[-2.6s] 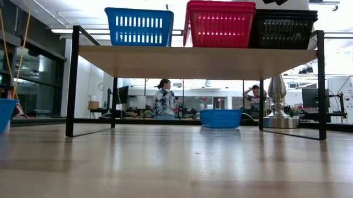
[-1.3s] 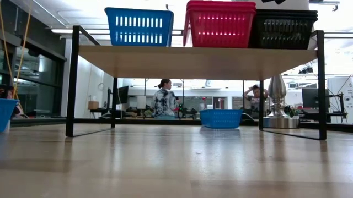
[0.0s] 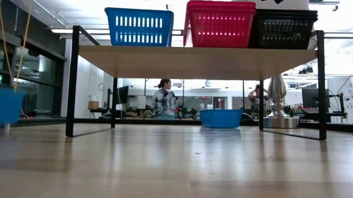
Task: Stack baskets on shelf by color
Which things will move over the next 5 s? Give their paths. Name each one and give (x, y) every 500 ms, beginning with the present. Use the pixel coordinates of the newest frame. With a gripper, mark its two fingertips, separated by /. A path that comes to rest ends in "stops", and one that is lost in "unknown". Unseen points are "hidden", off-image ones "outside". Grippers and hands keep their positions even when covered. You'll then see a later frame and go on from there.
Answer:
blue plastic basket: (6, 106) (15, 90) (24, 74) hidden hidden hidden (148, 1) (141, 2) (134, 3) (141, 11) (139, 16)
robot's left gripper: outside outside outside outside outside outside outside outside outside (123, 20)/(123, 20) (120, 16)/(119, 16)
robot's right gripper: (261, 1)/(261, 1) outside outside (261, 0)/(261, 0) outside outside (262, 3)/(262, 3) (262, 3)/(262, 3) (258, 6)/(258, 6) (255, 3)/(255, 3) (254, 3)/(254, 3)

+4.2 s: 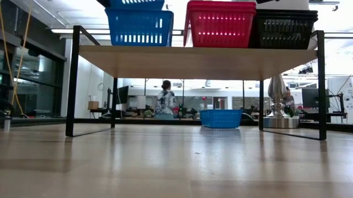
blue plastic basket: (136, 7) (141, 13) (138, 17) (140, 20) (143, 23) stops
robot's left gripper: (114, 11)/(114, 11) (122, 17)/(122, 17) (123, 20)/(122, 21) (128, 28)/(126, 28) (136, 22)/(127, 28) (138, 5)/(133, 13) (148, 1)/outside outside outside outside outside
robot's right gripper: (257, 5)/(257, 5) (254, 3)/(254, 3) (254, 3)/(254, 3) (254, 3)/(254, 3) (254, 3)/(254, 3) (254, 3)/(254, 3) outside (210, 8)/(217, 14) (211, 59)/(221, 61) (221, 83)/(232, 83) (223, 87)/(234, 87)

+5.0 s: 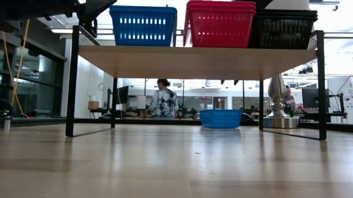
blue plastic basket: (221, 118) (221, 118) (221, 118) (222, 118) (222, 118) (222, 118) (222, 118) (221, 118) (212, 104) (201, 86) hidden
robot's right gripper: (223, 87)/(234, 87) (227, 98)/(239, 100) (226, 103)/(238, 104) (225, 113)/(237, 114) (225, 106)/(236, 105) (230, 112)/(241, 111) (236, 113)/(243, 112) (235, 119)/(240, 119) (236, 116)/(236, 116) (220, 87)/(220, 87) (200, 38)/(200, 38)

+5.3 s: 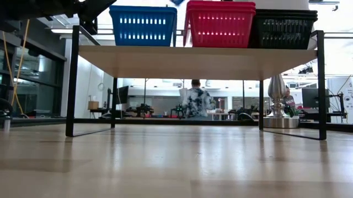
blue plastic basket: (175, 1) hidden hidden hidden (146, 3) (140, 8) (142, 12) (144, 13) (146, 14) (146, 18) (146, 18)
robot's left gripper: outside outside (111, 6)/(111, 5) (107, 12)/(109, 15) outside/(108, 1) outside outside outside outside outside outside
robot's right gripper: outside outside outside outside outside (165, 6)/(165, 6) (170, 5)/(170, 5) (171, 8)/(171, 8) (170, 7)/(174, 10) outside/(177, 7) outside

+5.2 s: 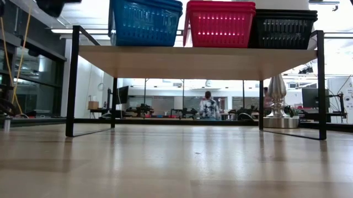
robot's left gripper: outside (103, 22)/(103, 22) (117, 39)/(117, 39) (132, 46)/(132, 46) (126, 32)/(126, 32) outside outside outside outside (66, 12)/(66, 12) (67, 13)/(67, 13)
robot's right gripper: outside outside outside outside outside outside outside (300, 4)/(300, 4) (302, 2)/(302, 2) outside (293, 13)/(293, 13)

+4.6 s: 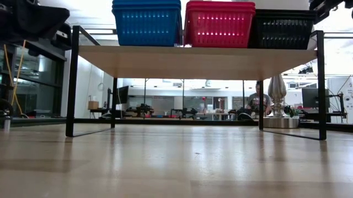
blue plastic basket: (147, 23) (146, 23) (141, 23) (139, 24) (139, 24) (137, 24) (128, 25) (119, 26) (114, 27) stops
blue plastic basket: (147, 27) (146, 27) (141, 27) (139, 27) (139, 27) (137, 27) (128, 28) (119, 30) (114, 30) stops
blue plastic basket: (147, 19) (146, 19) (141, 19) (139, 20) (139, 20) (137, 20) (128, 21) (119, 23) (113, 24) stops
stack of red baskets: (219, 24) (215, 24) (209, 24) (208, 24) (208, 24) (206, 24) (193, 25) (181, 26) (174, 27) stops
stack of black baskets: (282, 29) (276, 27) (270, 23) (270, 24) (271, 24) (268, 24) (253, 24) (238, 24) (229, 24) stops
robot's right gripper: outside (290, 20)/(290, 20) (289, 41)/(289, 41) (288, 38)/(288, 38) outside outside outside (199, 1)/(199, 1) (184, 6)/(184, 6) outside (242, 29)/(242, 29)

